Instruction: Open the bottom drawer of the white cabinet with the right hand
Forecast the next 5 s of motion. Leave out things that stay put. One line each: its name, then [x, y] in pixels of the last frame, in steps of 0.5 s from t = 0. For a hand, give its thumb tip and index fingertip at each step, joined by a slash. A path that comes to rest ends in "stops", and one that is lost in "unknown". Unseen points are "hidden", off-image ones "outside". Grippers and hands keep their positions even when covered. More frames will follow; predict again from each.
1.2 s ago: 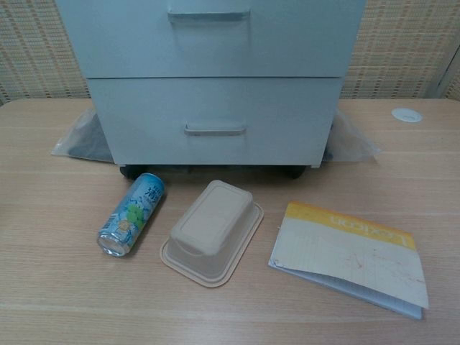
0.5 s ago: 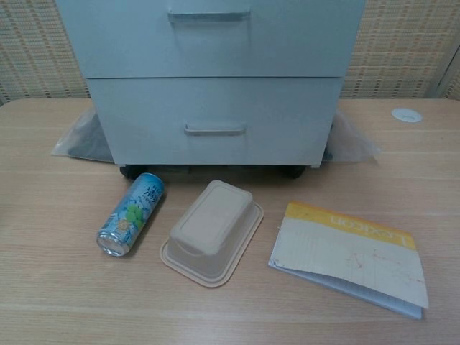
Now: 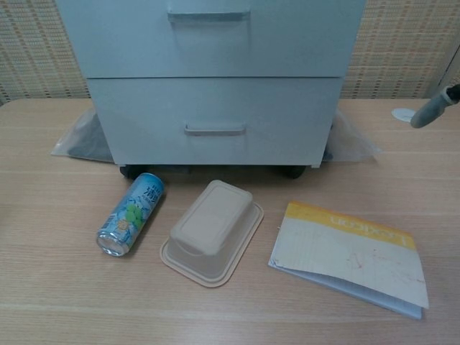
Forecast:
white bottom drawer with handle: [215, 120] [215, 120] [215, 120] [215, 120] [215, 120] [215, 122] [216, 127] [219, 137] [219, 147] [218, 155] [218, 158]
five-fingered robot hand: [459, 183]/[412, 124] [373, 179]/[321, 117] [313, 181]/[264, 119] [287, 180]/[243, 124] [274, 179]/[235, 126] [273, 184]/[235, 130] [282, 193]/[240, 138] [300, 211]/[244, 153] [317, 234]/[247, 169] [333, 260]/[254, 191] [342, 256]/[258, 179]

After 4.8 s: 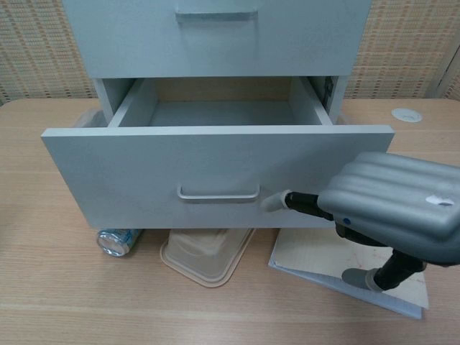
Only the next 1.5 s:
five-fingered robot hand: [342, 275]/[261, 206] [343, 227]/[253, 138] [409, 135]/[338, 28] [459, 137]/[435, 30]

